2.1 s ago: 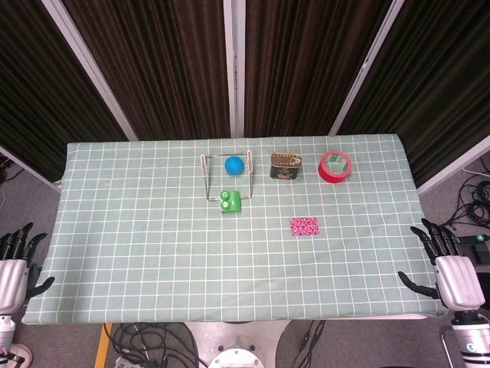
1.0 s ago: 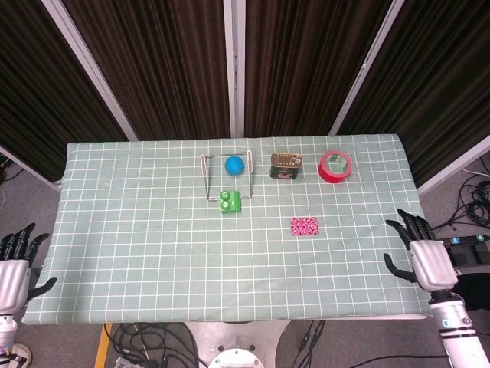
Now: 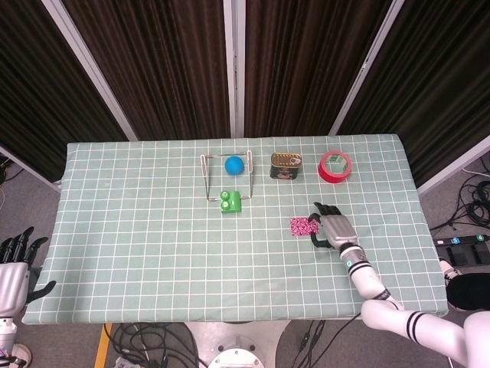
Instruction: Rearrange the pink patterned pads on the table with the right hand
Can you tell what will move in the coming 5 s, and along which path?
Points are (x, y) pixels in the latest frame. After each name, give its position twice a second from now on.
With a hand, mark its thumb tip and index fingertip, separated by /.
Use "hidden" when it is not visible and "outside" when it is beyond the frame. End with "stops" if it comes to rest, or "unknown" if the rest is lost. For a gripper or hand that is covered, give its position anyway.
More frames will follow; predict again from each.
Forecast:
pink patterned pad: (304, 226) (303, 228) (301, 234) (301, 235) (302, 237) (303, 246) (303, 257) (304, 257) (301, 257) (294, 259) (280, 263)
pink patterned pad: hidden (304, 227) (303, 230) (303, 231) (303, 234) (303, 244) (303, 255) stops
right hand: (312, 233)/(309, 222) (307, 234)/(304, 223) (304, 250)/(300, 238) (307, 242)/(304, 230) (304, 238)/(302, 226) (306, 248)/(303, 236) (309, 259)/(305, 248) (317, 261)/(313, 249) (319, 264)/(316, 253) (313, 268)/(309, 256) (300, 271)/(296, 260)

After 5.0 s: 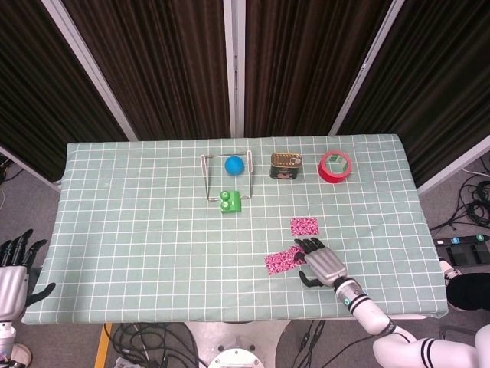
pink patterned pad: (304, 226) (304, 226) (304, 226) (304, 226) (304, 226) (305, 225) (301, 227) (287, 240) (273, 258) (271, 264) (269, 264)
right hand: (300, 271)/(296, 260) (293, 270)/(289, 257) (300, 250)/(298, 227) (303, 236)/(298, 214) (304, 237)/(300, 216) (304, 235)/(301, 216) (302, 236)/(298, 218) (289, 248)/(283, 230) (276, 267)/(268, 248) (272, 274)/(268, 254) (271, 273)/(266, 254)

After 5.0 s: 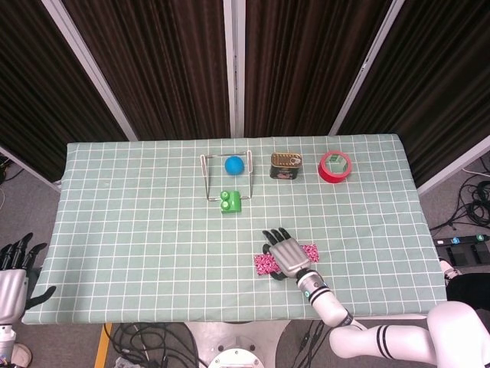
pink patterned pad: (304, 255) (304, 255) (304, 255) (304, 255) (304, 255) (303, 253) (296, 253) (269, 262) stops
right hand: (271, 273)/(266, 254) (273, 274)/(266, 251) (294, 267)/(288, 243) (304, 266)/(300, 243) (304, 266)/(300, 244) (303, 263)/(300, 242) (297, 263)/(294, 243) (274, 271)/(268, 251) (273, 273)/(266, 253) (284, 269)/(277, 245) (322, 245)/(320, 214)

